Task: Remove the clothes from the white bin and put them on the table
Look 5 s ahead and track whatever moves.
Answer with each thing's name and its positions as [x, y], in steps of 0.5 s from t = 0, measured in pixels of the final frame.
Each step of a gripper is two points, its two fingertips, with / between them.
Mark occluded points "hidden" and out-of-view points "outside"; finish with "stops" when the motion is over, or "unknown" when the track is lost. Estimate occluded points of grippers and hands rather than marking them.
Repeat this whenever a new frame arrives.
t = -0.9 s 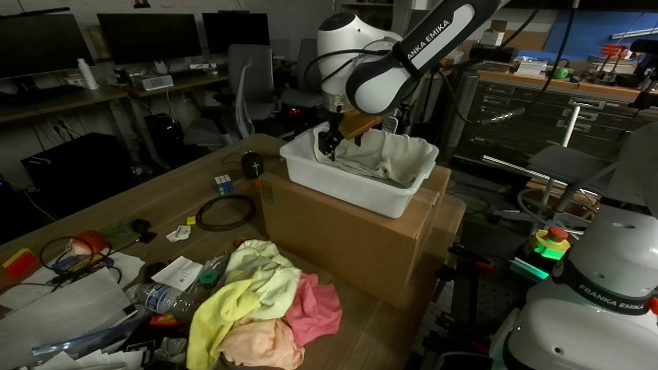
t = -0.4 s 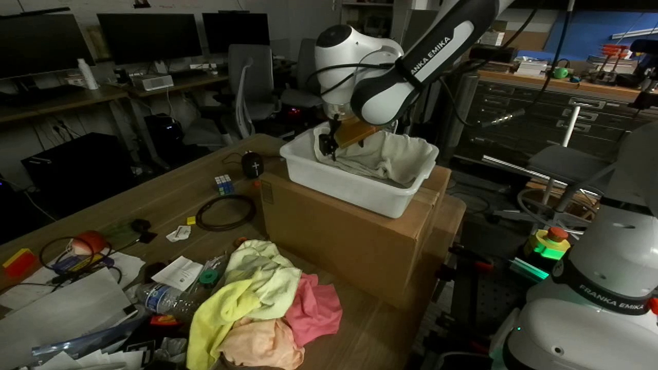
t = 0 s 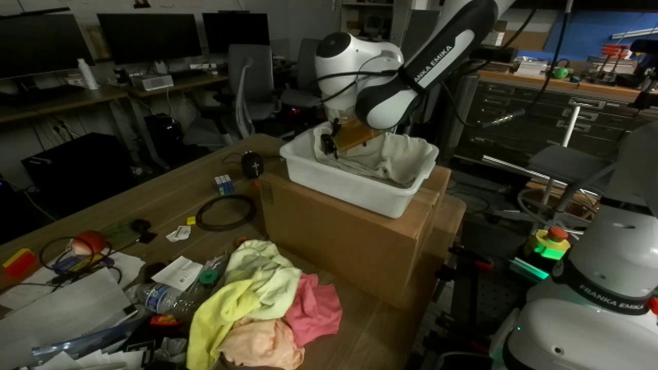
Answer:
white towel: [374, 156] [374, 156] [374, 156] [373, 157] [373, 157] [372, 154] [371, 133] [369, 99] [356, 99] [333, 118] [316, 150]
gripper: [362, 144]/[336, 156] [366, 145]/[340, 157] [367, 149]/[342, 161] [366, 150]/[346, 160] [359, 155]/[353, 158] [356, 149]/[353, 150] [364, 110]/[361, 110] [379, 55]/[375, 55] [366, 54]/[362, 54] [342, 73]/[338, 73] [317, 97]/[314, 99]

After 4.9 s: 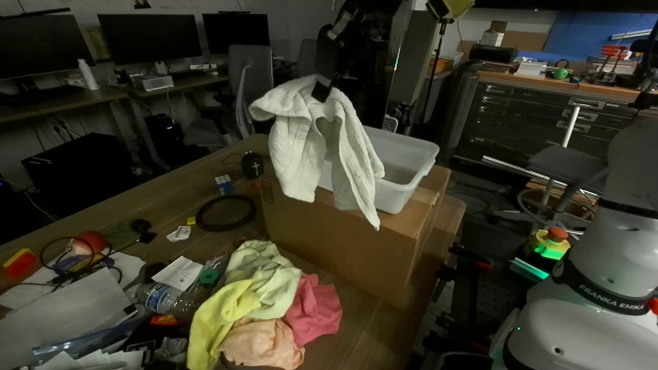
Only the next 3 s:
white towel: [319, 144] [297, 190] [261, 181] [253, 215] [264, 281] stops
gripper: [321, 93]/[318, 95] [289, 120]/[288, 123] [243, 98]/[239, 100] [271, 98]/[255, 116] [347, 117]/[336, 145] [414, 114]/[412, 137] [427, 112]/[421, 132]

